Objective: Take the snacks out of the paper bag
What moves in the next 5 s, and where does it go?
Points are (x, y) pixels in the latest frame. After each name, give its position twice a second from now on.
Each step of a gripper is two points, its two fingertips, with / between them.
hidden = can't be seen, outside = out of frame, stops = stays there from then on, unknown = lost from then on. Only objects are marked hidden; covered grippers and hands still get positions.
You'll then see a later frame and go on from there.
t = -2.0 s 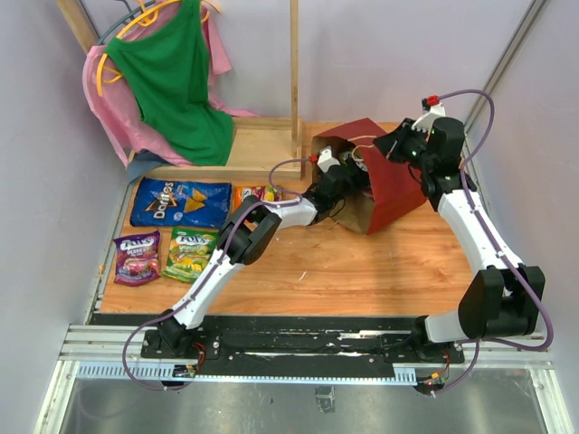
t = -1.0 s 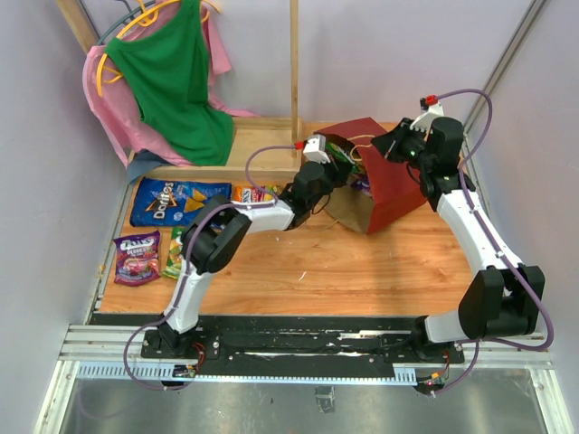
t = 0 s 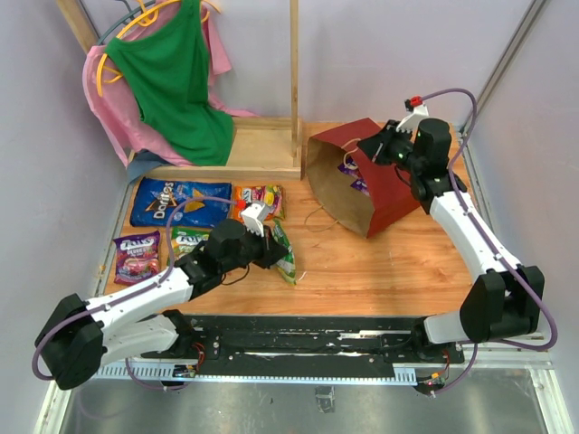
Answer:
green Fox's candy packet: (282, 251) (275, 254) (280, 257) (289, 256) (274, 245) (260, 240) (249, 235) (241, 239) (237, 244) stops
robot's left gripper: (288, 249)/(288, 249) (270, 244)/(270, 244) (272, 246)/(272, 246) (283, 250)/(283, 250) (245, 261)/(245, 261) (234, 240)/(234, 240) (225, 240)/(225, 240) (211, 244)/(227, 235) (206, 242)/(230, 228) (243, 229)/(252, 226) (246, 228)/(258, 223)
robot's right gripper: (358, 143)/(359, 143) (353, 145)/(353, 145) (350, 146)/(350, 146) (349, 146)/(349, 146) (341, 139)/(341, 139) (331, 129)/(331, 129) (322, 137)/(323, 137) (333, 156)/(333, 156) (337, 164)/(338, 164) stops

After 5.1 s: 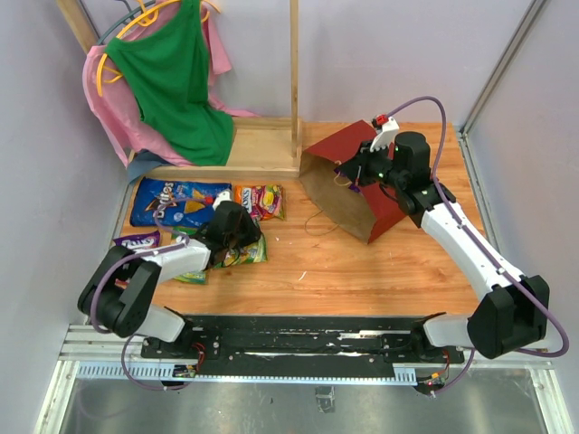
red paper bag: (357, 181) (357, 181) (357, 181) (361, 186) (367, 193) stops
green Fox's candy packet: (239, 246) (255, 254) (257, 262) stops
robot's left gripper: (249, 235)/(260, 231) (276, 248)/(285, 244) (271, 230)/(295, 228) (275, 209)/(302, 215) (297, 189)/(322, 202) (322, 187)/(340, 212) (309, 209)/(321, 242) (332, 203)/(335, 236) (354, 191)/(355, 224) (357, 222)/(356, 225) (343, 218)/(343, 218)
robot's right gripper: (339, 167)/(340, 167) (340, 167)/(340, 167) (336, 169)/(337, 169) (345, 180)/(345, 180) (375, 195)/(375, 195) (370, 189)/(392, 189) (369, 189)/(391, 192) (368, 191)/(389, 194) (367, 195)/(389, 196) (384, 194)/(411, 201) (399, 196)/(428, 208)

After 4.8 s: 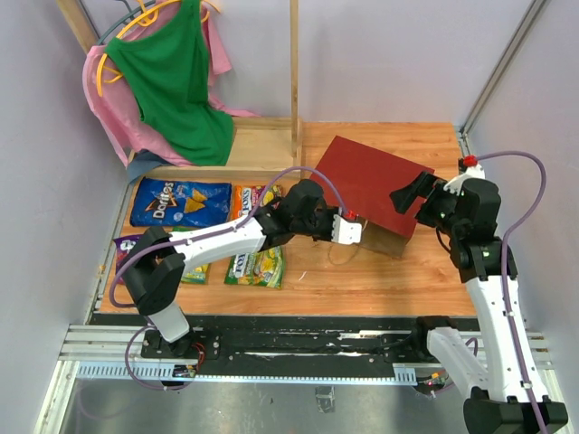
red paper bag: (369, 196) (370, 196) (370, 196) (370, 196) (372, 195) (374, 194) (375, 184) stops
robot's left gripper: (347, 227)/(347, 227) (346, 208)/(346, 208) (358, 179)/(358, 179) (357, 199)/(357, 199) (363, 202)/(363, 202) (371, 206)/(371, 206) (403, 189)/(403, 189) (400, 190)/(400, 190) (384, 178)/(385, 178) (387, 166)/(387, 166) (382, 163)/(382, 163)
robot's right gripper: (393, 194)/(422, 204) (415, 196)/(442, 215) (416, 206)/(442, 226) (413, 206)/(432, 221) (414, 210)/(417, 212) (424, 206)/(425, 207) (429, 163)/(430, 163) (423, 152)/(443, 166) (415, 194)/(430, 211) (381, 204)/(395, 218) (353, 202)/(364, 214)

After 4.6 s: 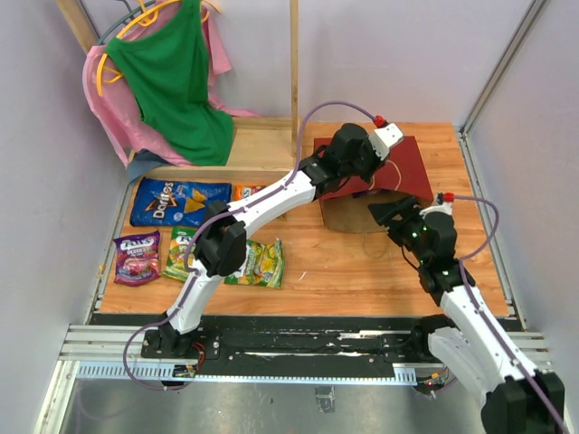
robot's right gripper: (371, 205)/(384, 219) (351, 201)/(361, 213) (350, 199)/(358, 211) (353, 205)/(361, 217) (339, 196)/(350, 212) (337, 185)/(347, 202) (339, 176)/(345, 190) (345, 186)/(345, 187) (350, 199)/(350, 199) (356, 195)/(361, 205) (357, 183)/(361, 195)

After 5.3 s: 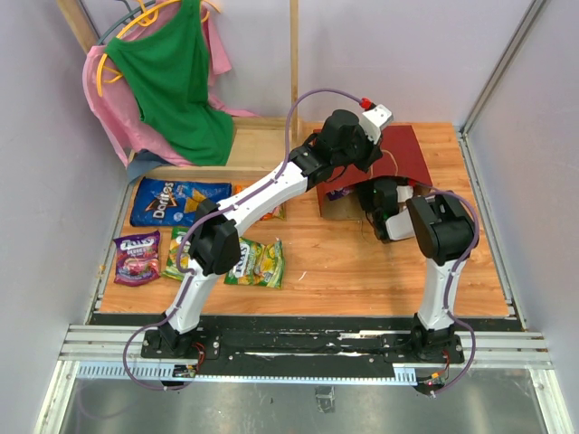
purple Fox's candy packet: (352, 183) (354, 195) (361, 238) (341, 252) (328, 260) (329, 262) (329, 263) (330, 261) (335, 260) (338, 260) (327, 258)
robot's left gripper: (382, 155)/(382, 155) (381, 154)/(381, 154) (379, 153)/(379, 153) (379, 156)/(379, 156) (378, 157)/(378, 157) (370, 151)/(370, 151) (369, 151)/(369, 151) (368, 151)/(369, 151) (367, 151)/(367, 151) (364, 146)/(365, 146) (365, 146)/(365, 146)
robot's right gripper: (357, 183)/(359, 189) (360, 199)/(361, 199) (371, 239)/(372, 240) (360, 266)/(360, 267) (331, 248)/(352, 264) (335, 253)/(358, 252) (314, 265)/(336, 251) (308, 253)/(333, 246) (320, 246)/(347, 254) (355, 234)/(382, 242) (333, 254)/(355, 255)

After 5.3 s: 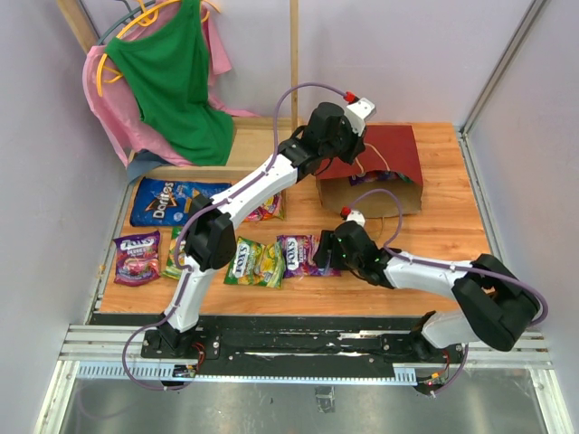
teal candy packet: (392, 168) (392, 168) (392, 168) (392, 168) hidden hidden hidden (366, 184) (380, 205) (408, 224) (429, 222)
robot's left gripper: (364, 148)/(364, 148) (363, 150)/(364, 150) (365, 150)/(365, 150) (365, 151)/(365, 151) (366, 152)/(366, 152) (368, 152)/(368, 152) (370, 147)/(371, 147) (367, 146)/(368, 147) (361, 152)/(362, 152) (352, 149)/(352, 149) (342, 146)/(342, 146)
robot's right gripper: (315, 258)/(336, 258) (330, 232)/(356, 236) (355, 215)/(367, 227) (371, 192)/(371, 204) (384, 164)/(380, 180) (387, 140)/(384, 155) (382, 136)/(382, 144) (374, 169)/(374, 169) (367, 191)/(368, 191) (421, 216)/(421, 217) (439, 208)/(439, 208)

